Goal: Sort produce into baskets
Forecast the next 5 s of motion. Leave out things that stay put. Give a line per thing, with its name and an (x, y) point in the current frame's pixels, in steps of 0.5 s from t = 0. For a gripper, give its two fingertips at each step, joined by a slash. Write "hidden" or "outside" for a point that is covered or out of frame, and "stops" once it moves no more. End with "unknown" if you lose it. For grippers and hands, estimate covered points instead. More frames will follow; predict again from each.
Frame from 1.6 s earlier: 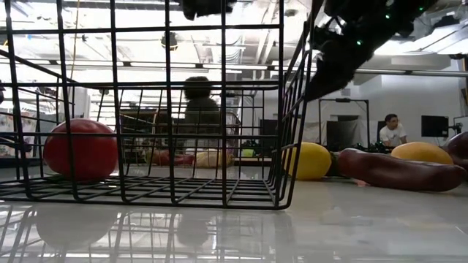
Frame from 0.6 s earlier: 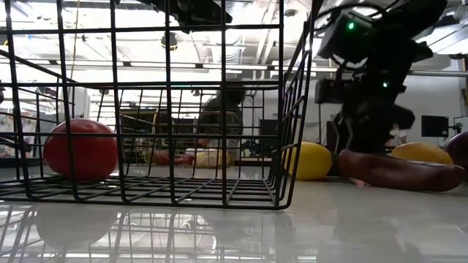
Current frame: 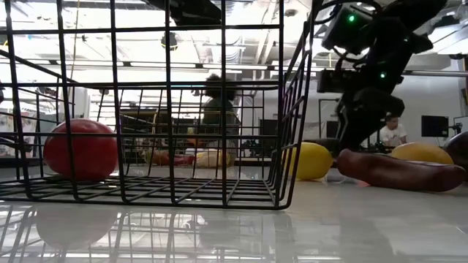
green cucumber: (329, 150) (277, 152) (225, 155) (183, 157) stops
yellow toy vegetable: (311, 161) (311, 161) (311, 161) (311, 161) (313, 161) (315, 161) (315, 157) (285, 114) (239, 74) (203, 108) (173, 154)
robot's left gripper: (222, 24)/(225, 18) (208, 25)/(212, 19) (205, 22)/(210, 16) (202, 24)/(207, 20) (202, 24)/(207, 19) (202, 23)/(208, 18) (202, 25)/(207, 20) (202, 23)/(208, 18) (202, 22)/(208, 16) (202, 25)/(207, 20) (199, 30)/(206, 26)
robot's right gripper: (337, 156)/(335, 154) (281, 105)/(286, 103) (221, 92)/(227, 90) (228, 96)/(236, 96) (294, 99)/(294, 105) (300, 129)/(292, 130) (304, 167)/(297, 163) (280, 115)/(282, 113) (223, 62)/(230, 68) (201, 83)/(210, 88) (308, 82)/(307, 93)

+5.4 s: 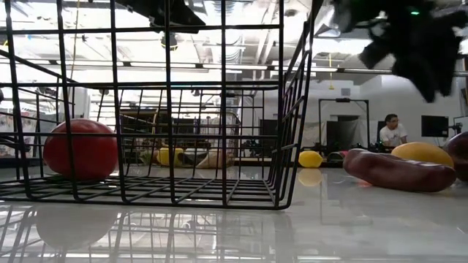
long purple sweet potato: (399, 172) (399, 172) (399, 172) (399, 172) (385, 169) (360, 167) (327, 169) (314, 170) stops
orange-yellow mango: (422, 161) (422, 161) (422, 161) (431, 161) (434, 162) (428, 164) (424, 164) stops
red radish with green leaves: hidden hidden hidden hidden hidden hidden (284, 32) (266, 32) (230, 127) (189, 148) (196, 148)
dark red apple: (465, 156) (465, 156) (465, 156) (465, 156) (457, 155) (439, 155) (405, 155) (386, 156) (377, 156) (371, 156) (393, 155)
robot's right gripper: (450, 96)/(434, 101) outside outside outside outside outside/(456, 130) (364, 70)/(354, 82) outside/(262, 16) (298, 33)/(281, 64) (340, 114)/(313, 120) (390, 162)/(362, 158)

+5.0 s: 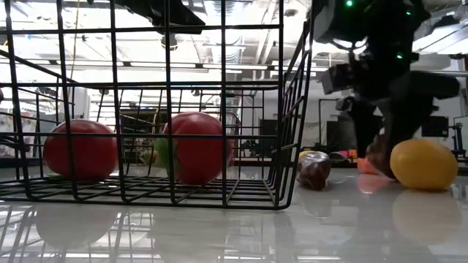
red radish with green leaves: (196, 148) (196, 148) (196, 148) (196, 148) (196, 148) (196, 148) (185, 147) (158, 143) (136, 142) (126, 143) (128, 144)
dark red apple: (393, 155) (405, 155) (409, 155) (406, 145) (358, 100) (310, 55) (262, 52) (213, 112) (195, 148) (219, 148) (224, 148)
robot's right gripper: (390, 162)/(362, 158) (397, 162)/(364, 157) (421, 150)/(385, 149) (435, 161)/(399, 153) (439, 167)/(409, 161) (334, 86)/(320, 98) (258, 4)/(245, 37) (295, 51)/(277, 71) (337, 133)/(307, 134) (331, 162)/(296, 155) (328, 172)/(307, 167)

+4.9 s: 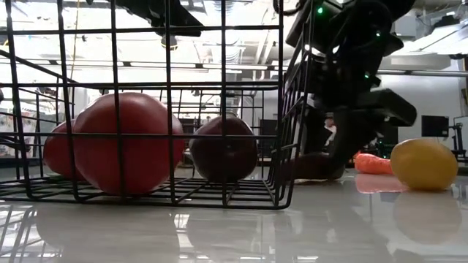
long purple sweet potato: (307, 167) (327, 156) (276, 107) (221, 91) hidden hidden hidden hidden hidden hidden hidden
yellow lemon: hidden (310, 159) (310, 159) (310, 159) (310, 159) (310, 159) (312, 159) (301, 146) (269, 115) (237, 83) (229, 61)
robot's right gripper: (327, 174)/(303, 168) (344, 165)/(331, 162) (285, 106)/(283, 99) (222, 92)/(227, 84) (211, 107)/(217, 98) (263, 105)/(271, 100) (295, 143)/(305, 141) (309, 167)/(317, 164) (290, 130)/(296, 130) (224, 69)/(231, 71) (209, 73)/(213, 79)

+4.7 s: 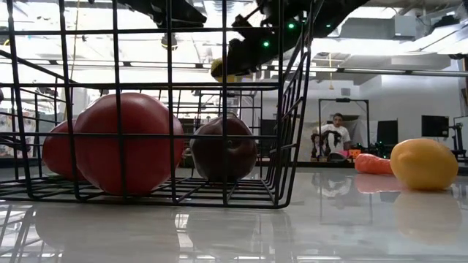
yellow lemon: (224, 71) (232, 54) (241, 37) hidden hidden (165, 161) stops
robot's left gripper: (203, 27)/(206, 21) (201, 28)/(204, 23) (200, 31)/(203, 25) (194, 44)/(199, 38) (177, 80)/(184, 77) (169, 112)/(179, 108) (164, 137)/(175, 136) (160, 143)/(170, 143) (157, 147)/(165, 150) (157, 147)/(162, 149) (151, 144)/(156, 146)
robot's right gripper: (212, 74)/(219, 76) (222, 40)/(216, 57) (240, 15)/(223, 40) (241, 47)/(222, 72) (258, 34)/(248, 52) (288, 23)/(288, 34) (302, 31)/(302, 38) stops

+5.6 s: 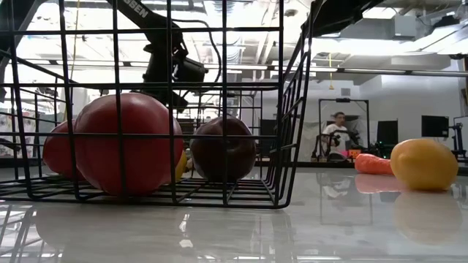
robot's left gripper: (142, 138)/(138, 138) (156, 140)/(142, 139) (148, 140)/(129, 135) (145, 152)/(125, 147) (141, 156)/(121, 153) (138, 154)/(118, 150) (173, 148)/(155, 150) (167, 135)/(153, 135) (160, 141)/(149, 142) (159, 146)/(146, 147) (156, 157)/(140, 158)
robot's right gripper: (301, 30)/(301, 38) (301, 30)/(301, 38) (299, 39)/(300, 42) (298, 46)/(299, 50) stops

